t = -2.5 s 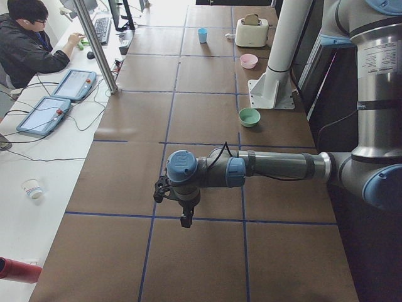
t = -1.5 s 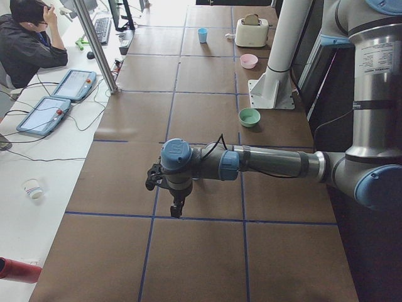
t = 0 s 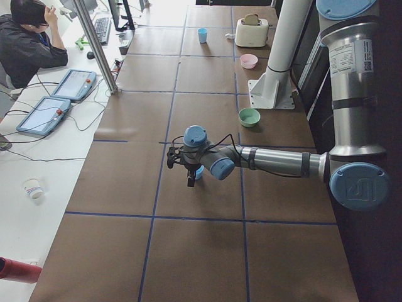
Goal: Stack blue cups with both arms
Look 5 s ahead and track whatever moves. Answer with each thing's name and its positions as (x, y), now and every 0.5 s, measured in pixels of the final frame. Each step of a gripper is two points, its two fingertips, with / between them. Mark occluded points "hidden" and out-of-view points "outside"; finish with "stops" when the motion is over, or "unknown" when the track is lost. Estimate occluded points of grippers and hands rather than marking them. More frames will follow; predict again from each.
light blue cup: (197, 171) (197, 171) (197, 171) (192, 160) (188, 132) (187, 106) (190, 99) (194, 91) (195, 87) stops
left gripper: (190, 186)/(192, 179) (195, 187)/(196, 179) (195, 182)/(196, 175) (191, 170)/(192, 164) (187, 139)/(188, 135) (186, 111)/(187, 107) (190, 103)/(191, 99) (195, 95)/(195, 91) (193, 95)/(193, 93) (186, 101)/(188, 102) (177, 136)/(180, 138)

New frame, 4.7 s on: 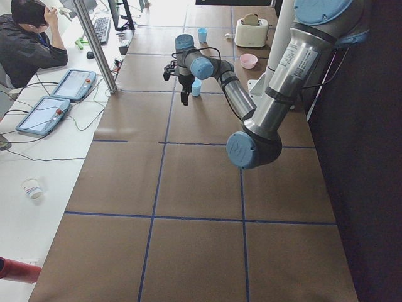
light blue cup: (202, 35) (202, 35) (202, 35) (202, 35) (202, 35) (202, 35) (198, 36) (194, 38) (192, 46) (192, 59) (194, 69)
left gripper: (184, 103)/(186, 105) (173, 154)/(176, 155) (179, 185)/(183, 184) (188, 215)/(191, 211) (189, 215)/(191, 211) (189, 214)/(192, 211) stops
right gripper: outside outside outside (197, 26)/(197, 23) (200, 29)/(200, 26) (203, 32)/(203, 29) (199, 34)/(199, 30) (194, 35)/(194, 32) (192, 43)/(192, 40) (192, 56)/(192, 52) (195, 66)/(194, 63)

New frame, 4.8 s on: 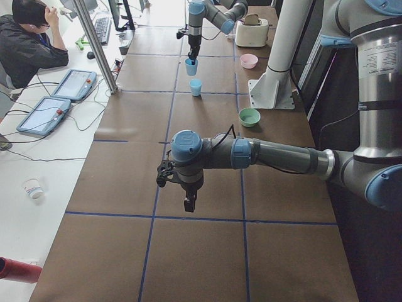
light blue cup: (192, 67) (197, 74) (197, 78) (196, 82) (195, 85) stops
left gripper: (188, 211)/(191, 208) (188, 210)/(191, 207) (189, 211)/(191, 208) (189, 212)/(191, 209) (190, 213)/(192, 210) (189, 213)/(192, 210) (188, 213)/(191, 210) (188, 215)/(191, 212) (190, 219)/(192, 215) (191, 224)/(193, 219) (191, 224)/(193, 220)
right gripper: (193, 64)/(192, 60) (199, 70)/(197, 67) (194, 66)/(193, 62) (187, 59)/(187, 56) (182, 50)/(181, 46) (182, 21)/(181, 18) outside outside outside outside outside

